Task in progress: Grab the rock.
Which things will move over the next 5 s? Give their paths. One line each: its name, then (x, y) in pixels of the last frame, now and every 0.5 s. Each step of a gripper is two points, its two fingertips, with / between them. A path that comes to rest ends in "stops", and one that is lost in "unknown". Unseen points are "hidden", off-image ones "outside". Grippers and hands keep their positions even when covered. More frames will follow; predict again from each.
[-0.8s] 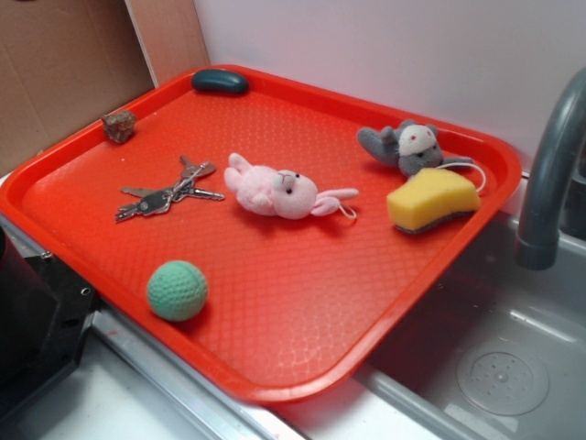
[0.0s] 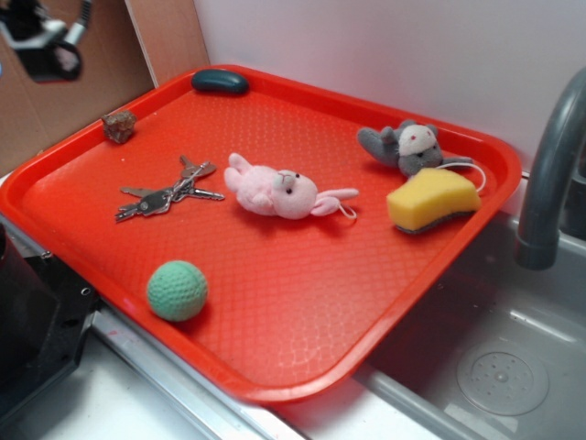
small brown rock: (118, 126) (118, 126) (118, 126) (118, 126) (118, 126) (118, 126) (118, 126) (121, 125) (124, 124) (108, 113) (93, 103)
robot's right gripper: (3, 74)/(66, 76) (32, 90)/(106, 81) (46, 102)/(119, 91) (95, 132)/(158, 119) (100, 136)/(161, 125) (95, 142)/(154, 130) (87, 148)/(142, 127) (99, 146)/(150, 125) (104, 143)/(144, 128) (92, 140)/(135, 128) (77, 97)/(126, 90)

